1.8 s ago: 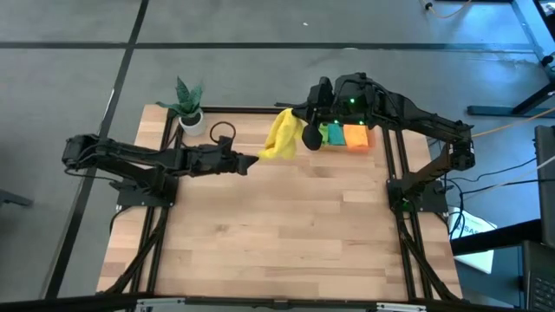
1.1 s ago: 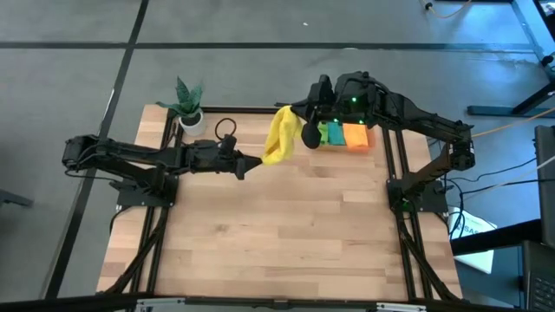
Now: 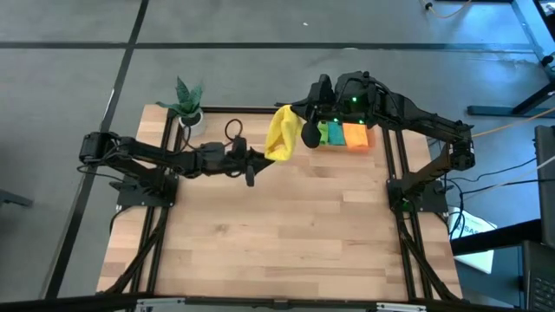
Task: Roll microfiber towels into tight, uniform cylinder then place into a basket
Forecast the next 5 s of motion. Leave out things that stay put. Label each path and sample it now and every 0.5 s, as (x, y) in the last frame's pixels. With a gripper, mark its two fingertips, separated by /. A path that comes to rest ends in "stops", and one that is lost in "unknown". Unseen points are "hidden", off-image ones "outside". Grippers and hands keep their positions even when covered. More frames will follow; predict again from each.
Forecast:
yellow microfiber towel: (283, 134) (283, 134) (284, 147) (276, 145) (265, 142) (259, 161) (259, 184) (262, 196) (261, 201) (262, 205) (265, 207)
robot's left gripper: (274, 158)/(275, 161) (274, 156)/(274, 157) (254, 145)/(254, 145) (241, 143)/(241, 143) (238, 134)/(238, 134) (230, 180)/(230, 180) (224, 205)/(224, 205) (219, 221)/(219, 221) (215, 232)/(215, 232) (214, 234)/(214, 234) (220, 232)/(220, 232)
robot's right gripper: (286, 108)/(286, 108) (286, 109)/(287, 108) (296, 122)/(296, 121) (302, 133)/(302, 132) (284, 124)/(284, 123) (289, 166)/(289, 165) (296, 198)/(296, 198) (295, 213)/(295, 212) (292, 219)/(292, 219) (293, 227)/(294, 221) (296, 224)/(296, 217)

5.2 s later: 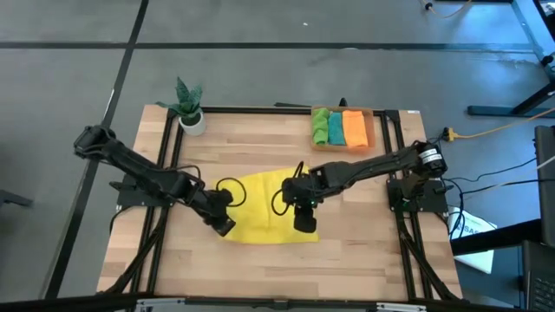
yellow microfiber towel: (267, 207) (276, 206) (284, 206) (291, 206) (297, 206) stops
robot's left gripper: (228, 230)/(228, 230) (250, 218)/(250, 218) (281, 209)/(281, 209) (310, 213)/(310, 213) (313, 214)/(313, 214) (315, 213)/(316, 217) (311, 209)/(312, 214) (263, 186)/(264, 192) (234, 184)/(237, 190) stops
robot's right gripper: (296, 216)/(297, 208) (298, 200)/(299, 192) (308, 194)/(309, 185) (316, 189)/(317, 180) (317, 192)/(318, 183) (317, 190)/(317, 181) (317, 190)/(318, 181) (307, 196)/(308, 187) (276, 214)/(274, 205) (272, 222)/(270, 214) (272, 219)/(269, 212)

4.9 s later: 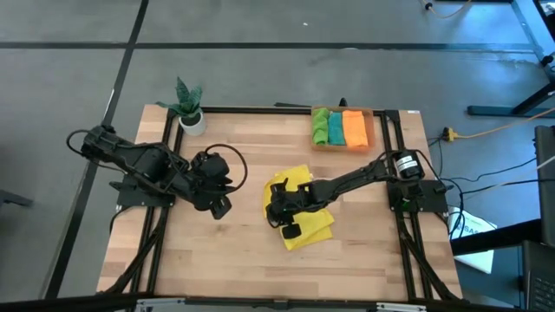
robot's right gripper: (272, 220)/(270, 213) (272, 219)/(270, 212) (271, 213)/(270, 209) (269, 211)/(269, 211) (265, 209)/(265, 209) (279, 199)/(279, 199) (304, 177)/(304, 177) (306, 177)/(307, 176) (311, 180)/(315, 173) (327, 197)/(334, 190) (328, 225)/(336, 221)

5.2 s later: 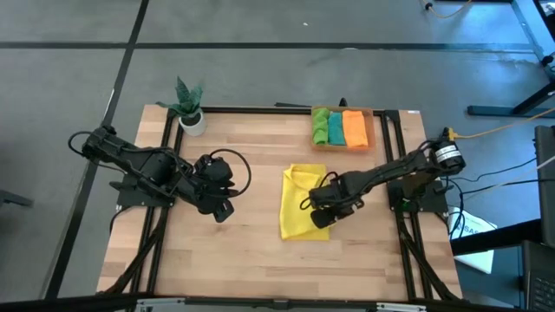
robot's right gripper: (330, 224)/(338, 220) (329, 228)/(337, 225) (331, 224)/(332, 224) (321, 224)/(321, 224) (319, 241)/(319, 241) (319, 248)/(319, 248) (318, 247)/(319, 247) (317, 246)/(318, 246) (316, 247)/(320, 245) (310, 215)/(314, 213) (314, 216)/(314, 210)

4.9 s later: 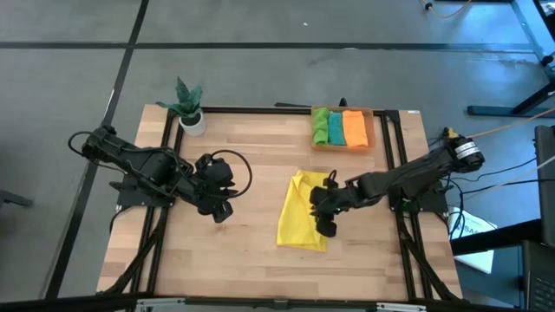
robot's right gripper: (311, 215)/(312, 210) (316, 209)/(315, 204) (314, 196)/(314, 191) (314, 198)/(315, 193) (324, 193)/(324, 192) (338, 182)/(338, 182) (339, 188)/(340, 186) (342, 191)/(349, 183) (321, 220)/(325, 209) (306, 222)/(309, 212) (312, 223)/(316, 213)

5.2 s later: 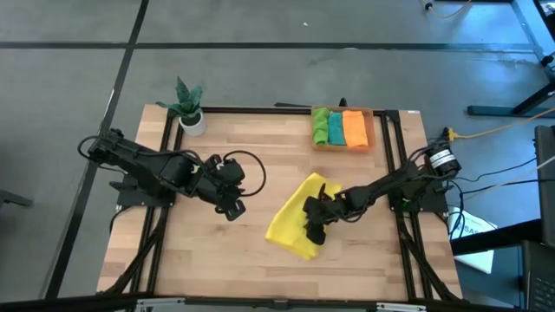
yellow microfiber towel: (306, 217) (300, 229) (300, 229) (300, 229) (300, 229) (300, 229) (300, 229) (301, 230) stops
robot's left gripper: (241, 184)/(244, 190) (242, 184)/(244, 190) (250, 200)/(250, 206) (260, 222)/(257, 228) (261, 239)/(257, 243) (263, 245)/(258, 248) (265, 245)/(261, 248) (261, 247)/(261, 247) (260, 245)/(260, 245) (267, 243)/(267, 243) (271, 241)/(271, 242)
robot's right gripper: (306, 228)/(309, 219) (299, 241)/(300, 231) (306, 253)/(306, 241) (311, 267)/(312, 255) (306, 270)/(306, 258) (307, 270)/(306, 258) (307, 270)/(306, 258) (306, 264)/(306, 262) stops

